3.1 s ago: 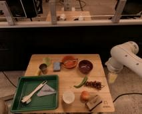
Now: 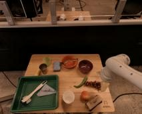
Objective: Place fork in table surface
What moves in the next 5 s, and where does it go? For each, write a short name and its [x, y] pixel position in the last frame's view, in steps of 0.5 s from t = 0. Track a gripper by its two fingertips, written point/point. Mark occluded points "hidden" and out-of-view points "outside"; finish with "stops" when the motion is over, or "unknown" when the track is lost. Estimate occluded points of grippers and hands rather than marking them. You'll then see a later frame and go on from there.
robot's right gripper: [101, 90]/[96, 74] [100, 88]/[96, 73] [96, 81]/[90, 66] [88, 76]/[83, 61] [81, 72]/[76, 57] [80, 70]/[75, 56] [77, 67]/[72, 54] [75, 66]/[70, 53] [75, 66]/[71, 53] [72, 66]/[68, 53] [74, 66]/[70, 54]

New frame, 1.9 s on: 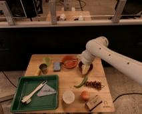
robot's right gripper: [82, 73]/[77, 58] [80, 70]/[75, 56] [78, 68]/[73, 54] [76, 66]/[71, 53] [74, 66]/[70, 53] [72, 66]/[68, 53] [75, 66]/[71, 54] [72, 66]/[68, 54] [72, 67]/[68, 54] [72, 66]/[68, 55] [72, 67]/[67, 55]

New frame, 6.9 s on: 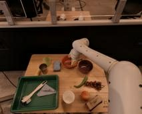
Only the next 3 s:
robot's right gripper: [72, 66]/[68, 56] [71, 66]/[67, 55] [70, 63]/[68, 57] [69, 63]/[68, 58] [70, 65]/[68, 58] [70, 66]/[69, 58] [71, 65]/[70, 60]

